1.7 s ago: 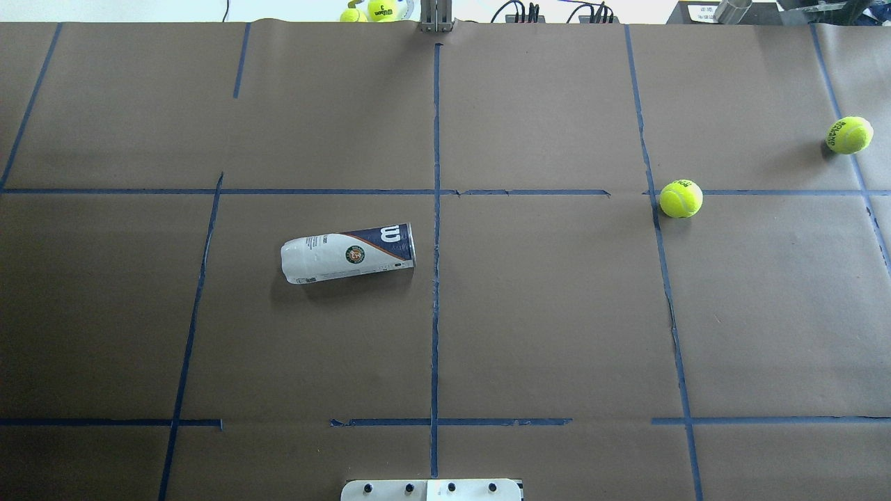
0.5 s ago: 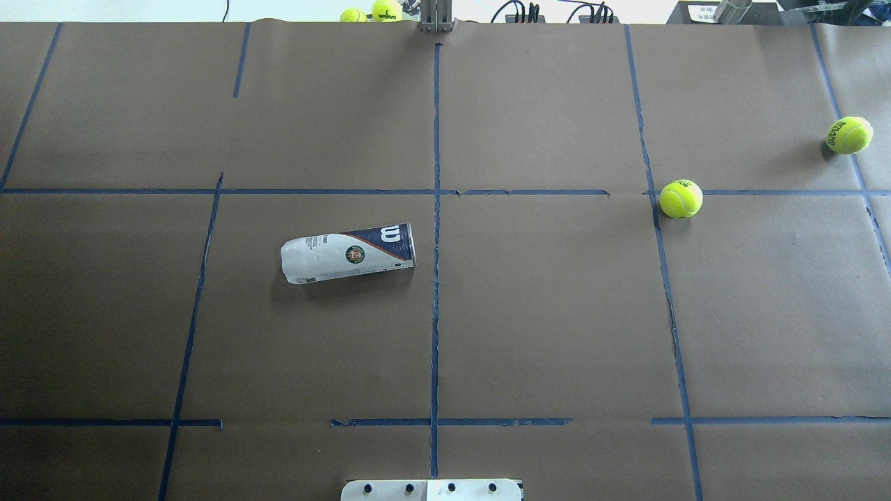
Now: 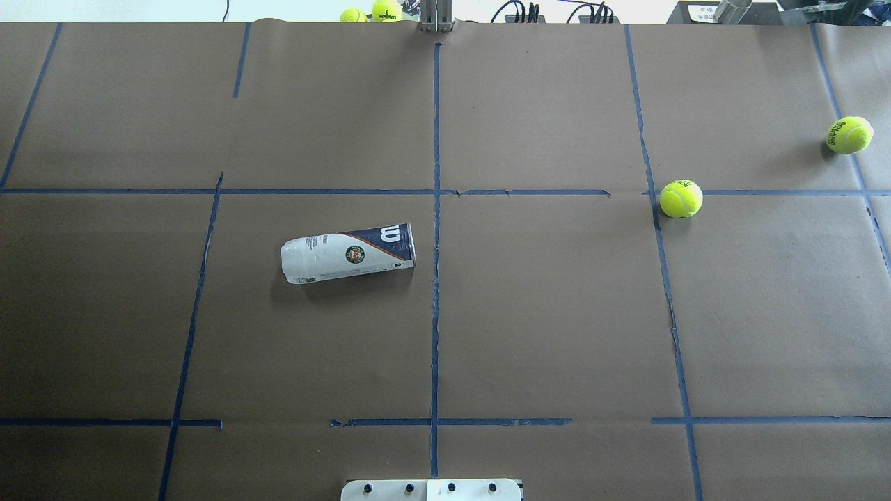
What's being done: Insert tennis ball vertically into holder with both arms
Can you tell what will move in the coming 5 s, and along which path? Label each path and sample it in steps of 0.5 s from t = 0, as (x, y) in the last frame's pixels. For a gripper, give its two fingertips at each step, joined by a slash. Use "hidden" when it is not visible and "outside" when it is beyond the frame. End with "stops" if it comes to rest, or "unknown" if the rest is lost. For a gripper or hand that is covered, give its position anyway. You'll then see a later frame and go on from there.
robot's left gripper: outside outside outside (57, 145)/(87, 184) (225, 173)/(244, 222) (330, 208)/(346, 263) (379, 195)/(391, 248) (394, 209)/(398, 261) (395, 227)/(395, 279) (399, 217)/(401, 269) (396, 221)/(400, 271)

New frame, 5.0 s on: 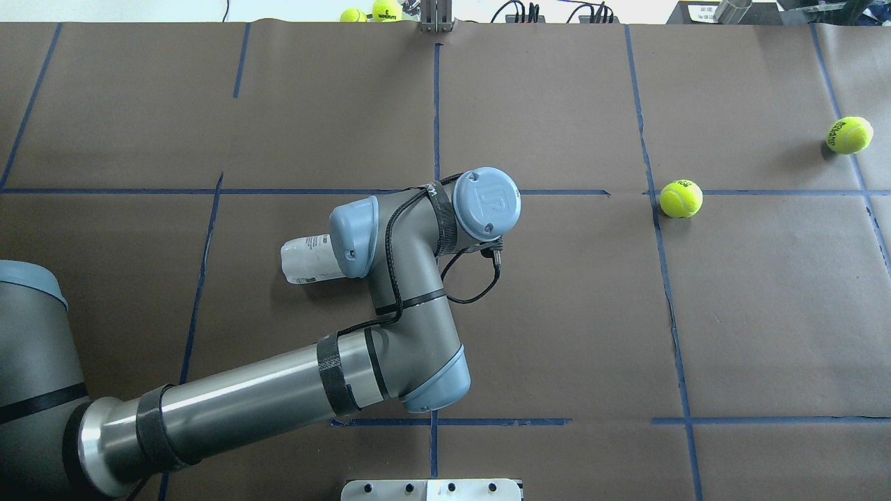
tennis ball can: (348, 255) (350, 253) (352, 251) (353, 249) (395, 222) (435, 194) (425, 187) (423, 216) (434, 235) (442, 249) (442, 260)
robot's left gripper: (396, 221)/(400, 271) (393, 222)/(398, 271) (385, 226)/(389, 274) (391, 227)/(395, 267) (423, 177)/(435, 213) (446, 143)/(473, 171) (427, 140)/(454, 167) (418, 177)/(447, 205) (429, 197)/(457, 227) (440, 209)/(469, 239) (439, 224)/(468, 255)
robot's right gripper: outside outside outside outside outside outside (872, 203)/outside (800, 157)/(846, 135) (746, 162)/(791, 141) (715, 173)/(759, 151) (705, 176)/(748, 154)

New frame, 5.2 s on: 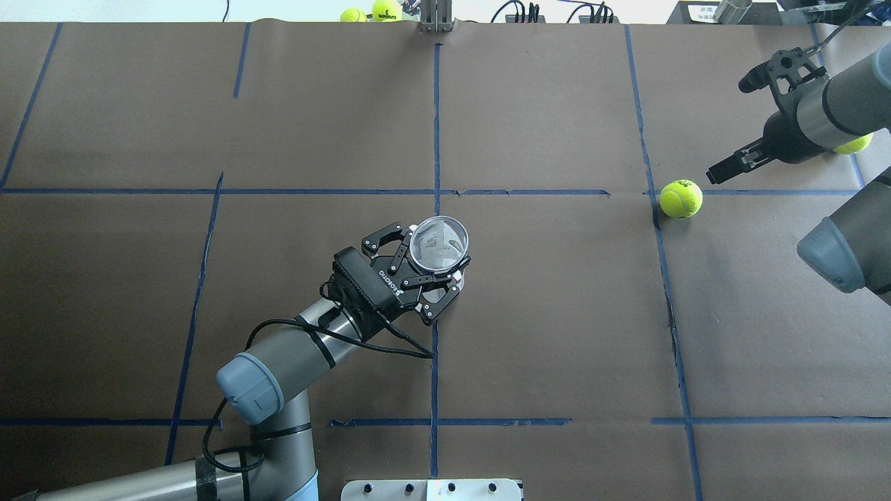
yellow tennis ball: (681, 199) (681, 199) (681, 199) (681, 199) (683, 196) (664, 170) (597, 182) (519, 205) (441, 229) (443, 270) (443, 275)
robot's right gripper: (704, 179)/(747, 157) (701, 182)/(744, 160) (679, 192)/(720, 170) (658, 208)/(696, 186) (653, 210)/(688, 190) (640, 182)/(667, 169) (515, 192)/(551, 188) (424, 222)/(466, 221) (408, 227)/(452, 226) (400, 228)/(461, 227) (408, 216)/(470, 216)

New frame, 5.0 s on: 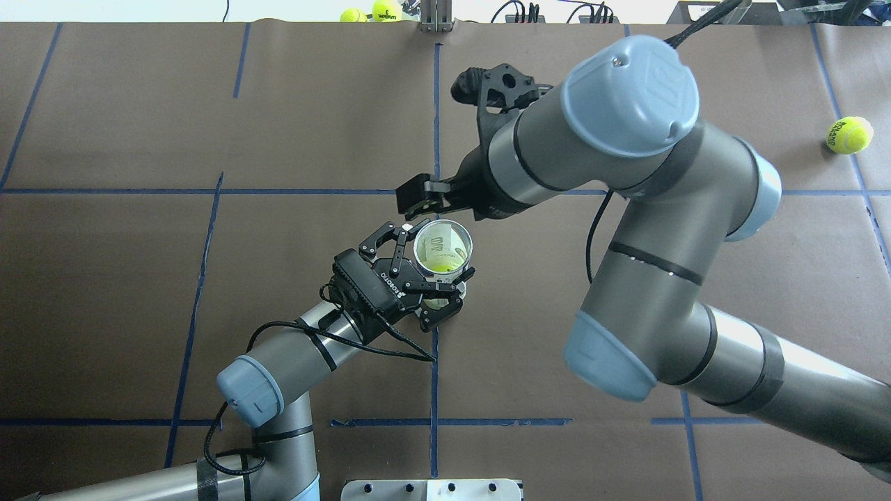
yellow tennis ball: (849, 135) hidden hidden (849, 135) (849, 135) (845, 137) (843, 137) (801, 136) (693, 140) (584, 143) (475, 192)
robot's right gripper: (413, 212)/(475, 212) (577, 141)/(632, 136) (732, 102)/(784, 90) (805, 112)/(855, 102) (813, 127)/(864, 115) (804, 142)/(853, 129) (811, 143)/(853, 131) (803, 127)/(838, 116) (731, 86)/(769, 80) (560, 131)/(602, 139) (446, 184)/(491, 196)

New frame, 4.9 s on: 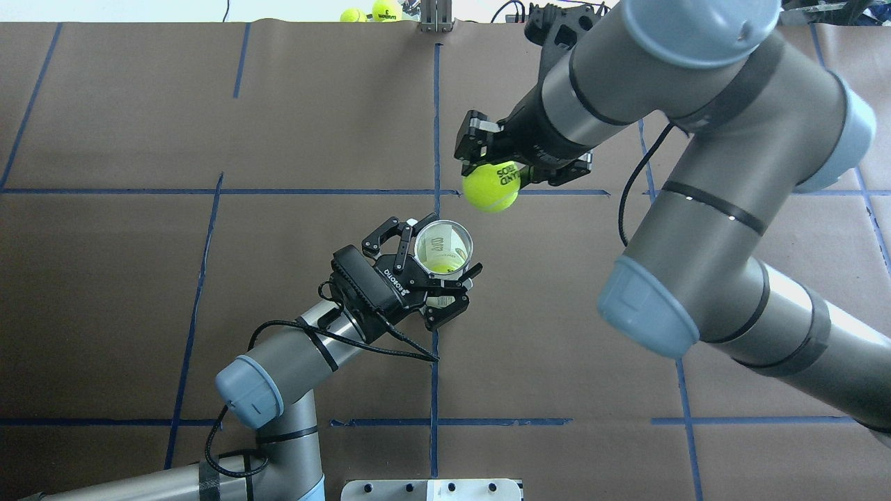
yellow tennis ball: (490, 185) (435, 212) (437, 226) (440, 244) (442, 263) stops
robot's left gripper: (436, 219)/(478, 264) (434, 219)/(476, 264) (433, 219)/(475, 263) (433, 219)/(475, 264) (433, 219)/(475, 264) (432, 202)/(477, 249) (386, 144)/(438, 191) (283, 52)/(342, 86) (156, 27)/(213, 56) outside/(40, 71) outside
robot's right gripper: (468, 171)/(513, 184) (413, 199)/(458, 210) (411, 213)/(456, 222) (422, 219)/(470, 229) (416, 213)/(481, 227) (449, 170)/(514, 190) (525, 132)/(586, 150) (658, 102)/(718, 108) (777, 82)/(839, 80) (872, 75)/outside outside

